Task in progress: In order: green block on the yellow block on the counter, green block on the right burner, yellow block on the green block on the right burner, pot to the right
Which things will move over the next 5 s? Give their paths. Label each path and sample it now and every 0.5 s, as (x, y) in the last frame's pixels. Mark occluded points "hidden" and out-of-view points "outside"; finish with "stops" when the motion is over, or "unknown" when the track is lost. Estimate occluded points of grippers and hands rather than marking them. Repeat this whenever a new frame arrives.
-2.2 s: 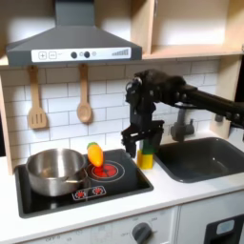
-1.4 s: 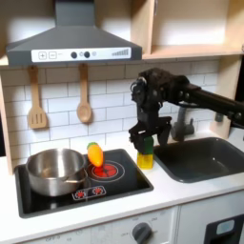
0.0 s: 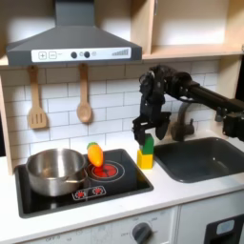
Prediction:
green block: (146, 144) (146, 144) (146, 144) (145, 144) (145, 144) (132, 142) (123, 150) (126, 163) (127, 172) (126, 173) (125, 173)
gripper: (149, 137) (147, 140) (147, 143) (147, 144) (147, 144) (135, 138) (125, 147) (129, 161) (128, 174) (127, 176) (126, 173)

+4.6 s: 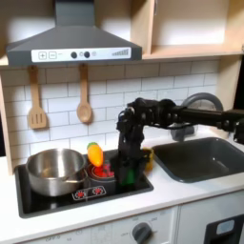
gripper: (128, 177) (125, 170) (129, 154) (140, 154) (147, 155) (149, 154) (147, 150) (149, 147) (145, 150) (146, 154) (146, 157)

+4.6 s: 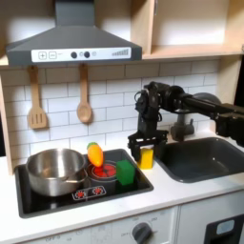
yellow block: (145, 159) (145, 158) (145, 158) (145, 157) (145, 157) (145, 157) (145, 157) (144, 154) (144, 145) (142, 137) (134, 142)
gripper: (146, 155) (146, 157) (145, 155) (145, 155) (145, 159) (145, 162) (146, 161) (145, 157) (145, 147) (144, 139) (135, 146)

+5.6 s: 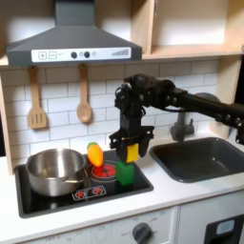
yellow block: (130, 151) (128, 155) (127, 155) (128, 156) (128, 156) (127, 156) stops
gripper: (131, 154) (130, 159) (127, 158) (129, 161) (128, 161) (128, 161) (128, 161) (127, 149) (126, 145) (127, 138) (123, 134)

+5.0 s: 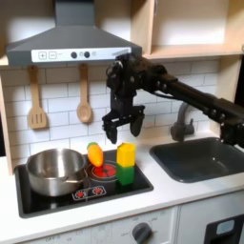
steel pot: (56, 172) (56, 172) (56, 172) (56, 172) (56, 172) (56, 173) (56, 173) (56, 174) (57, 173) (60, 172) (66, 170)
gripper: (123, 134) (112, 140) (96, 141) (88, 141) (75, 151) (65, 156) (60, 164) (58, 170) (59, 171) (66, 171) (74, 170)

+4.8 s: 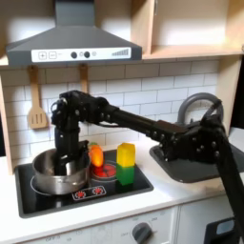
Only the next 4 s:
steel pot: (62, 171) (71, 170) (78, 169) (79, 169) stops
gripper: (70, 171) (81, 170) (86, 170) (85, 166) (76, 158) (77, 153) (88, 145) (100, 145) (117, 149)

